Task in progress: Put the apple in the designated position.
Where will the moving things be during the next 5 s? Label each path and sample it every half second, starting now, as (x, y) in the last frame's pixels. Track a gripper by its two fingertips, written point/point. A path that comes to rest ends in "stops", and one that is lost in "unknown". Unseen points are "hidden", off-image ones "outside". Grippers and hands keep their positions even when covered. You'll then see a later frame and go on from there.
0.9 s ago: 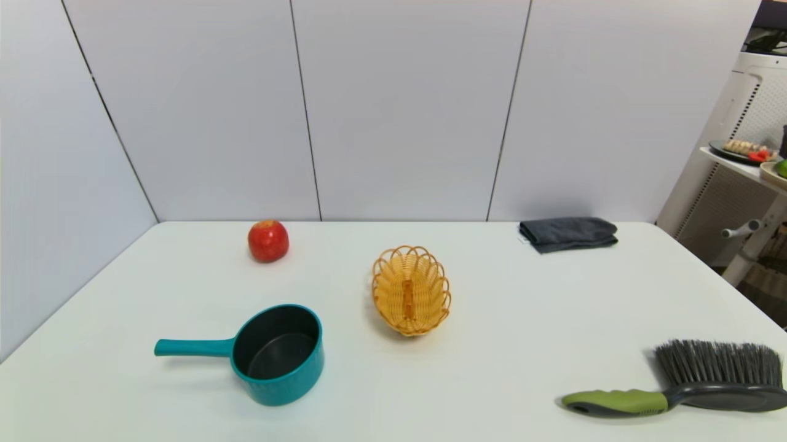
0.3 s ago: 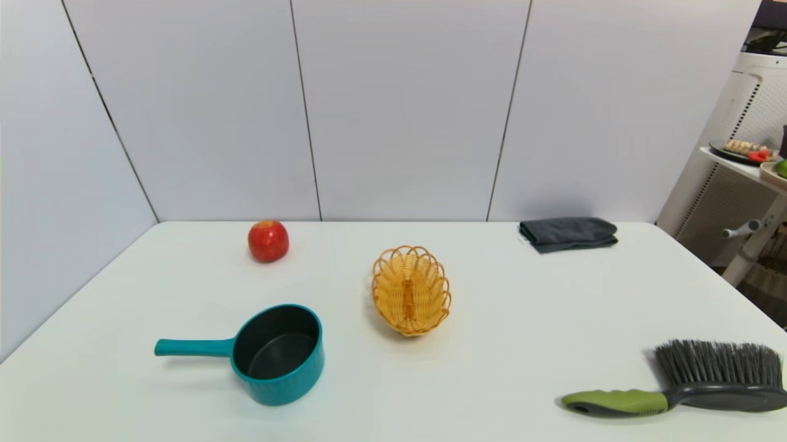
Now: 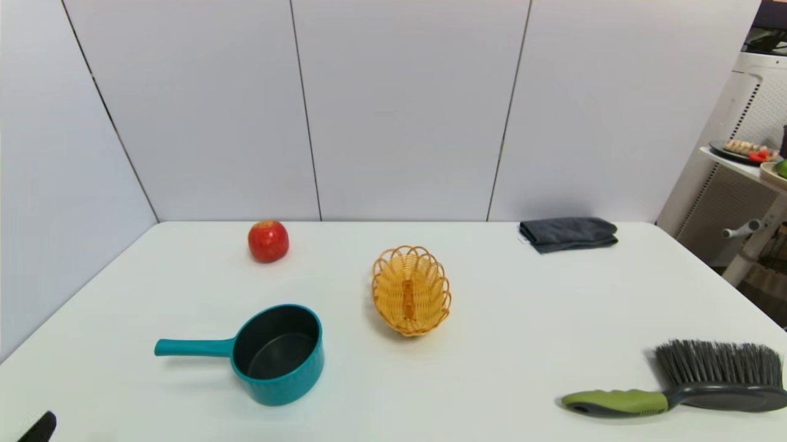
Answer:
red apple: (268, 241) (268, 241) (268, 241) (268, 241) (269, 241) (271, 236) (307, 218) (414, 222) (488, 240) (500, 275) (499, 283)
robot's left gripper: outside/(34, 419) (57, 225)/(144, 221) (212, 194)/(265, 196) (250, 215)/(294, 217) (256, 227)/(299, 229) (259, 232)/(290, 233) (291, 187)/(322, 190) (414, 173)/(450, 183) (485, 219)/(528, 238) (499, 255)/(539, 277) (495, 260)/(537, 282)

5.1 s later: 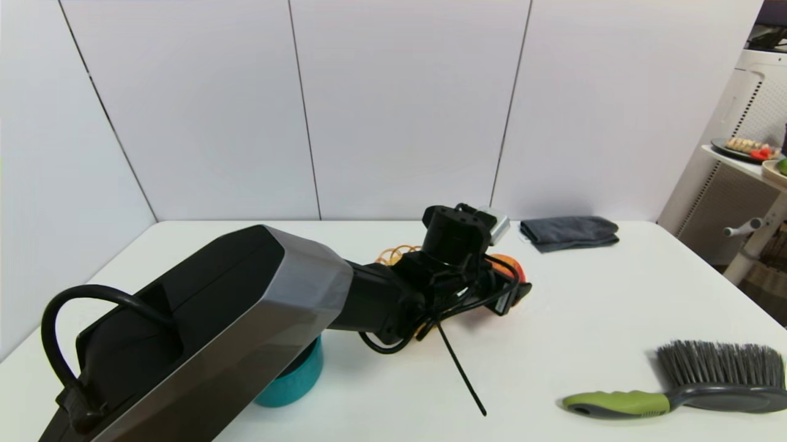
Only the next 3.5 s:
robot's left gripper: (494, 259)/(538, 283) (488, 252)/(540, 280) (410, 211)/(469, 239) (191, 244)/(252, 279) outside/(75, 389) outside outside outside

